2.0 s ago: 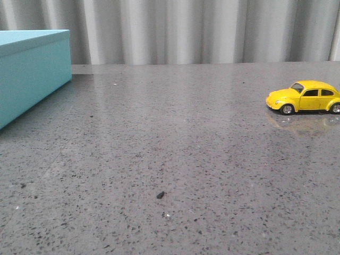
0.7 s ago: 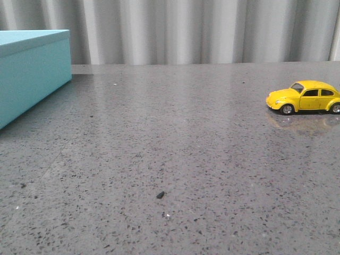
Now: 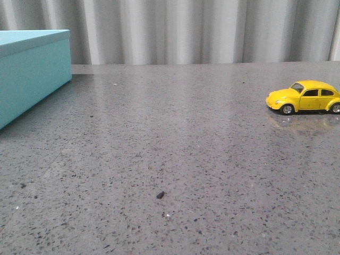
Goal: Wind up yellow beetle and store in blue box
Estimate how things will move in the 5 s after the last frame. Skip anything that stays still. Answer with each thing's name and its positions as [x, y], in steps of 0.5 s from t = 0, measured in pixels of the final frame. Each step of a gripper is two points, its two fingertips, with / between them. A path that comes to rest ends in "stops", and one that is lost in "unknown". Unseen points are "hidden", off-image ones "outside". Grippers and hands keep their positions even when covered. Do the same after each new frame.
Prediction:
robot's right gripper: outside outside outside outside outside outside outside outside outside [324, 49]/[324, 49] [293, 68]/[293, 68]

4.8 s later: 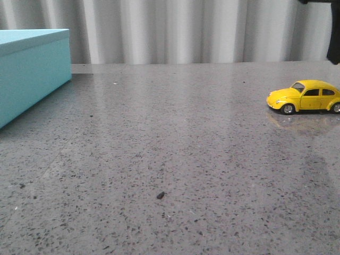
yellow toy beetle car: [305, 98] [305, 98] [304, 98] [306, 98] [323, 97] hidden [339, 97] [256, 98] [153, 99] [70, 99] [70, 99]
robot's right gripper: [306, 64]/[306, 64] [283, 73]/[284, 73] [286, 80]/[286, 80] [287, 82]/[287, 82] [301, 87]/[301, 87] outside outside outside outside outside outside

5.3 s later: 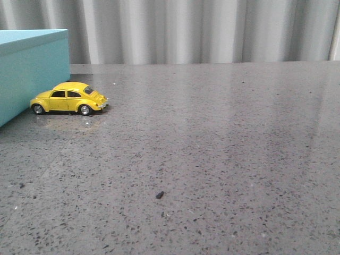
yellow toy beetle car: [70, 99] [70, 99] [70, 99] [70, 99] [70, 99] [70, 99] [71, 99] [73, 98] [76, 93] [79, 75] hidden
robot's left gripper: outside outside outside outside [59, 28]/[57, 45] [84, 66]/[79, 85] [82, 79]/[78, 98] [84, 86]/[82, 102] [84, 86]/[83, 98] [90, 54]/[90, 65] outside

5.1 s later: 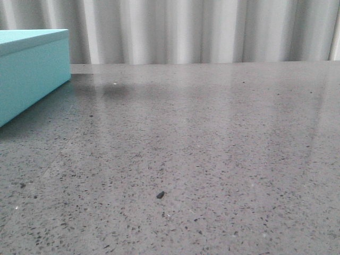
robot's left gripper: outside outside outside outside/[2, 87] outside/[5, 80] outside outside outside outside outside outside

